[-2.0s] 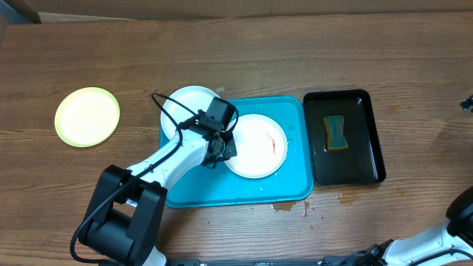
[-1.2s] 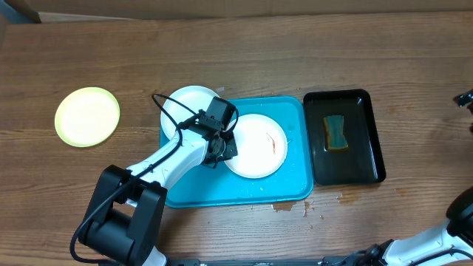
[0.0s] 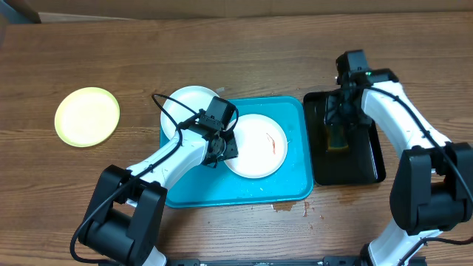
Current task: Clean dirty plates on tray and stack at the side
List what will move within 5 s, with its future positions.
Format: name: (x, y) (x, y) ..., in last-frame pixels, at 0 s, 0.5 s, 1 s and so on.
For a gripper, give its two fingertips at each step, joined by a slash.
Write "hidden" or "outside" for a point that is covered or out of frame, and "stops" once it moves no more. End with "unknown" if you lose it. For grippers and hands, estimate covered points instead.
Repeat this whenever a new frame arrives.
robot's right gripper: (332, 121)/(353, 122) (330, 127)/(352, 129) (329, 125)/(353, 127) (326, 128)/(349, 130) (327, 127)/(352, 129) (322, 130)/(354, 132) (324, 145)/(357, 148) (324, 139)/(355, 142) (328, 128)/(359, 131) (334, 121)/(349, 123) (325, 114)/(357, 118)

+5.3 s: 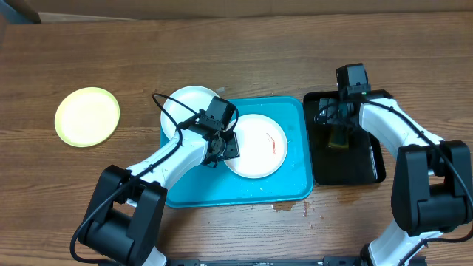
robot's right gripper: (326, 114)/(359, 118) (335, 119)/(365, 126) (339, 121)/(367, 131) (337, 128)/(358, 136) (339, 134)/(342, 135) (334, 138)/(356, 144) (334, 137)/(334, 137) (324, 143)/(324, 143) (315, 150)/(315, 150) (312, 151)/(312, 151) (318, 130)/(332, 134)

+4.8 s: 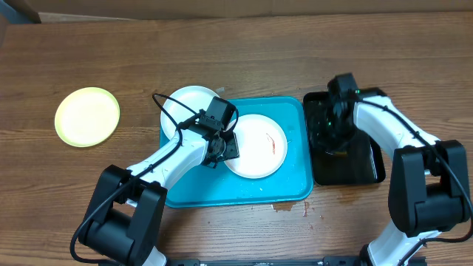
green and yellow sponge: (337, 140) (337, 140) (338, 140) (338, 140) (341, 141) (346, 139) (349, 138) (354, 140) (359, 141) (357, 137) (321, 138)
robot's left gripper: (215, 154)/(233, 150) (215, 155)/(232, 151) (215, 155)/(232, 151) (215, 155)/(232, 151) (215, 155)/(232, 151) (215, 155)/(232, 151) (222, 154)/(223, 154) (223, 154)/(223, 154) (225, 156)/(225, 156) (229, 156)/(229, 156) (229, 156)/(229, 156)
robot's right gripper: (312, 146)/(316, 147) (324, 126)/(348, 131) (325, 137)/(347, 141) (325, 136)/(348, 140) (336, 137)/(355, 142) (345, 143)/(345, 144) (353, 136)/(353, 136) (358, 137)/(358, 137) (363, 134)/(363, 134) (356, 129)/(356, 129) (305, 113)/(305, 113)

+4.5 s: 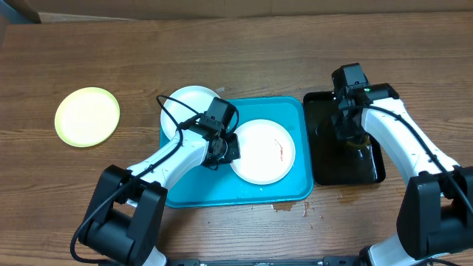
green and yellow sponge: (357, 137) (321, 138) (285, 140) (287, 147) (289, 153) (290, 154) (290, 155) (289, 156) (282, 155) (283, 138) (340, 131)
robot's right gripper: (356, 129)/(356, 129) (305, 113)/(305, 113) (284, 132)/(284, 132) (286, 140)/(286, 140) (285, 148)/(291, 145) (287, 151)/(294, 148) (284, 148)/(295, 143) (289, 150)/(289, 150) (271, 155)/(271, 155) (280, 130)/(280, 130) (347, 126)/(348, 126)

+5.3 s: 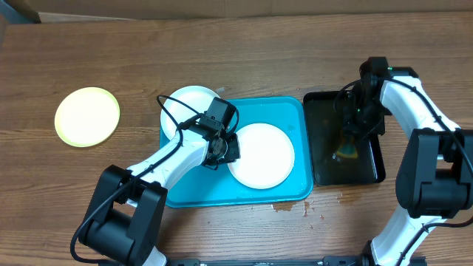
pale pink plate: (261, 156) (261, 156) (260, 156) (258, 142) (286, 112) (320, 104) (348, 111) (340, 102) (313, 132) (315, 134) (316, 135)
robot's left gripper: (226, 157)/(232, 155) (222, 160)/(234, 158) (227, 160)/(227, 160) (222, 147)/(222, 147) (243, 96)/(243, 96) (288, 100)/(288, 100) (333, 103)/(333, 103) (331, 95)/(331, 95) (321, 101)/(323, 102) (279, 83)/(303, 90) (248, 101)/(271, 100)
robot's right gripper: (344, 137)/(354, 139) (354, 95)/(377, 105) (396, 94)/(424, 116) stops

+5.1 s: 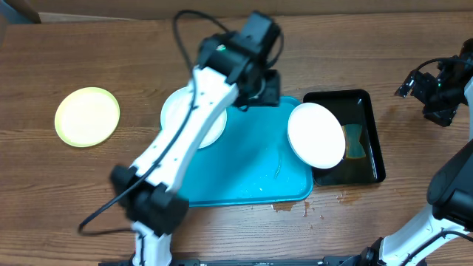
pale pink plate: (316, 135) (316, 135) (316, 136) (316, 137) (309, 137) (265, 103) (184, 82) (82, 95) (75, 114) (88, 116) (88, 116)
robot's left gripper: (258, 101)/(280, 100) (281, 125)/(301, 127) (283, 133)/(297, 135) (286, 134)/(289, 134) (278, 131)/(278, 131) (255, 101)/(255, 101) (138, 82)/(138, 82) (38, 120)/(38, 120) (53, 135)/(53, 134) (71, 136)/(86, 112) (151, 120)/(174, 104)

